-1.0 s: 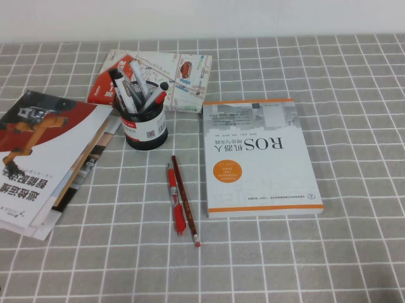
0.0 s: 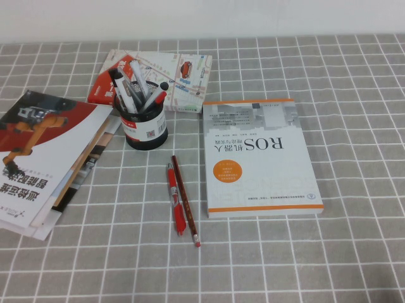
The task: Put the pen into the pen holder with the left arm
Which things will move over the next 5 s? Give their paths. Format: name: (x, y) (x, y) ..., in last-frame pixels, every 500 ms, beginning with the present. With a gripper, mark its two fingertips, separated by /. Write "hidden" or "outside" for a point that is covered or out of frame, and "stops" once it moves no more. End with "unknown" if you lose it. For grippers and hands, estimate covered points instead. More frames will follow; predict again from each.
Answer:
red pen: (176, 199) (176, 199) (176, 199) (176, 199) (176, 199) (176, 199) (176, 199) (176, 200) (174, 201) (172, 202) (164, 198)
robot's left gripper: outside outside outside (28, 230)/(28, 230) (108, 225)/(109, 225) (182, 216)/(182, 216) (177, 204)/(189, 208) (164, 198)/(185, 201) (156, 197)/(175, 200) (159, 201)/(177, 203) (164, 204)/(168, 205)

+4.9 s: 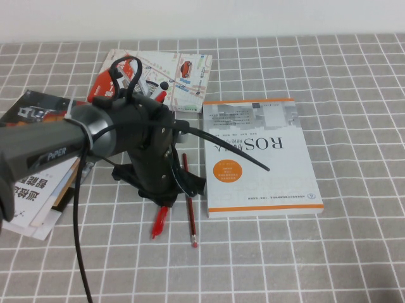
red pen: (166, 203) (155, 177) (154, 167) (119, 85) (118, 57) (126, 77) hidden (128, 113) stops
robot's left gripper: (165, 203)/(169, 204) (155, 173)/(159, 174) (153, 164)/(158, 165) (115, 64)/(120, 65) (117, 59)/(121, 59) (125, 76)/(128, 77) (115, 76)/(133, 76) (107, 55)/(110, 55) (22, 87)/(22, 87) (0, 226)/(0, 226) outside

